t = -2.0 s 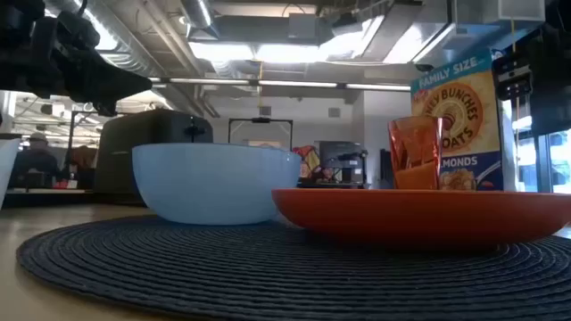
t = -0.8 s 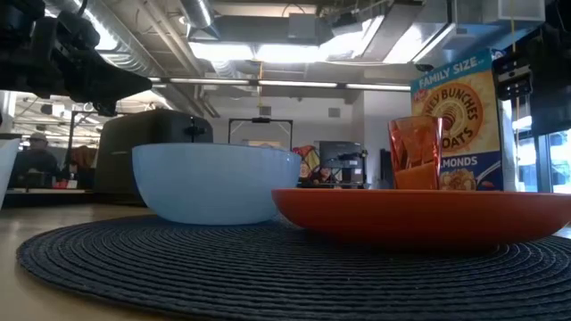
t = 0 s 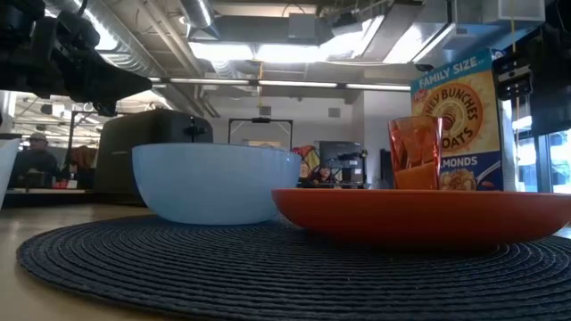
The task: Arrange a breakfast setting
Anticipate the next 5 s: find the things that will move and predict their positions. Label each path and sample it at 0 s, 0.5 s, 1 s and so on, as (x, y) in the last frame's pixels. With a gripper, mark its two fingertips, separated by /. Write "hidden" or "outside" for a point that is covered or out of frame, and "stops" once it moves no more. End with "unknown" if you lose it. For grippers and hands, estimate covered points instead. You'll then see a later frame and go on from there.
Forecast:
robot's left gripper: (150, 84)/(150, 84) (150, 84)/(150, 84) (150, 83)/(150, 83) (151, 82)/(151, 82) (156, 82)/(153, 76) (156, 104)/(157, 100) (157, 75)/(161, 76) (158, 45)/(160, 43) (167, 60)/(169, 58) (166, 46)/(168, 43) (168, 44)/(169, 40)
robot's right gripper: outside/(560, 26) (546, 26)/(515, 42) (480, 46)/(466, 59) (448, 72)/(445, 82) (435, 34)/(449, 44) outside outside (485, 37)/(507, 43) (491, 73)/(517, 77) (496, 63)/(521, 73) (489, 56)/(513, 66)

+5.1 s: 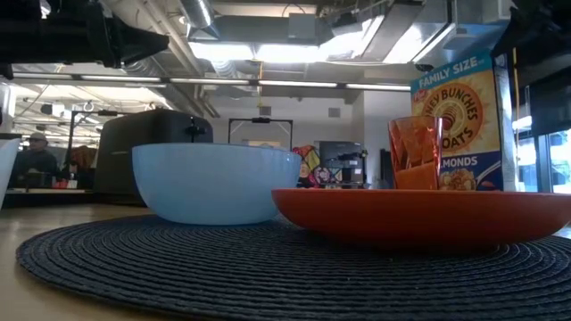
Honey Bunches of Oats cereal box: (461, 134) (461, 134) (461, 134) (461, 134) (460, 134) (460, 127) (410, 54) (374, 24) (354, 21) (353, 17) (347, 8)
robot's left gripper: (168, 45)/(170, 41) (169, 45)/(170, 42) (168, 44)/(170, 42) (168, 41)/(170, 38) (168, 40)/(169, 38) (168, 41)/(169, 37) (201, 51)/(204, 44) (249, 35)/(260, 30) (282, 42)/(291, 37) (287, 40)/(297, 31) (301, 47)/(311, 38)
robot's right gripper: (488, 55)/(512, 64) (491, 61)/(521, 63) (484, 71)/(514, 68) (473, 80)/(502, 76) (466, 101)/(491, 97) (460, 85)/(469, 85) outside/(434, 3) outside outside outside outside

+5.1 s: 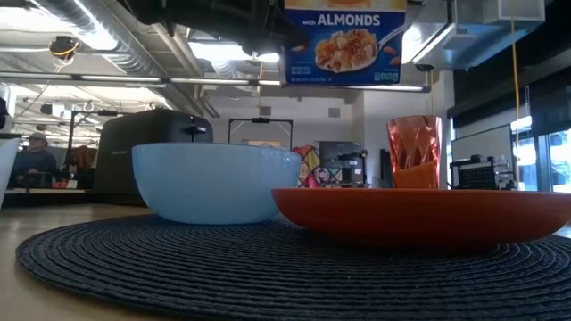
Honey Bunches of Oats cereal box: (345, 5) (339, 9) (271, 20) (204, 31) (155, 40) (182, 40) (187, 23) (196, 3) (185, 13) (179, 39) (175, 50)
robot's left gripper: (300, 47)/(309, 41) (299, 43)/(303, 42) (232, 40)/(230, 40) (138, 36)/(126, 32) (99, 29)/(82, 24) (126, 29)/(109, 29) (139, 3)/(126, 4) outside outside (131, 23)/(121, 29) (137, 30)/(125, 37)
robot's right gripper: outside outside outside outside outside/(390, 2) outside/(390, 12) outside/(390, 13) outside/(390, 12) (391, 3)/(393, 22) stops

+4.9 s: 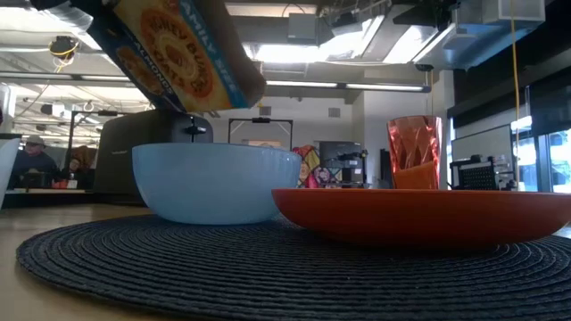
Honey Bunches of Oats cereal box: (176, 50) (176, 53) (176, 58) (170, 59) (168, 60) (176, 59) (181, 58) stops
robot's left gripper: (136, 30)/(125, 37) (141, 28)/(128, 35) (143, 25)/(131, 32) (147, 24)/(135, 31) (150, 25)/(138, 32) (152, 23)/(140, 30) (153, 21)/(141, 29) (155, 19)/(143, 27) (161, 19)/(149, 27) (160, 20)/(148, 28) (154, 24)/(142, 31)

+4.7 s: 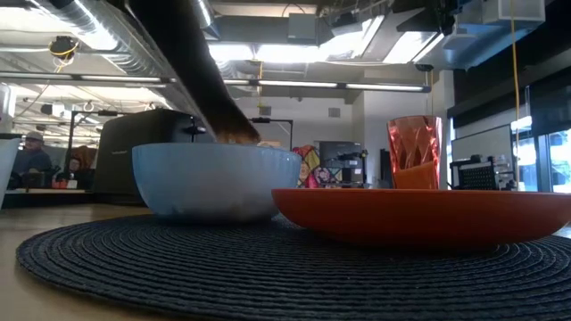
Honey Bunches of Oats cereal box: (187, 59) (183, 52) (179, 40) (178, 27) (182, 16) (187, 5) (209, 0) (243, 1) (268, 4) (272, 5) (280, 11)
robot's left gripper: (159, 21)/(147, 29) (150, 22)/(138, 30) (137, 16)/(126, 23) (126, 11)/(117, 18) outside outside outside (207, 21)/(206, 12) (233, 40)/(231, 31) (236, 47)/(234, 40) (243, 52)/(241, 44)
robot's right gripper: (391, 12)/(396, 30) (391, 12)/(396, 30) (391, 12)/(396, 30) (389, 13)/(394, 31) (378, 1)/(380, 21) outside outside outside outside outside outside

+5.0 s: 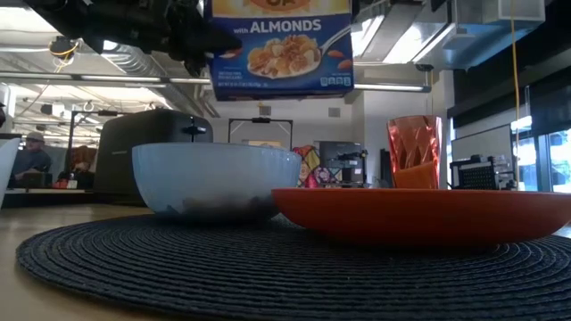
Honey Bunches of Oats cereal box: (280, 11) (348, 15) (405, 43) (434, 99) (443, 129) (446, 132) (448, 133) (448, 133) (444, 132) (439, 131) (436, 134)
robot's left gripper: (243, 52)/(241, 44) (229, 47)/(230, 33) (219, 51)/(220, 36) (219, 52)/(220, 39) (219, 52)/(220, 39) (218, 56)/(219, 43) (218, 56)/(219, 43) (218, 56)/(219, 42) (219, 52)/(219, 37) (220, 54)/(220, 40) (233, 83)/(234, 73)
robot's right gripper: outside outside (423, 20)/(427, 23) (440, 91)/(446, 92) (448, 120)/(455, 120) (442, 112)/(462, 114) (442, 75)/(463, 77) (446, 36)/(465, 40) outside outside/(417, 3) (405, 41)/(415, 45)

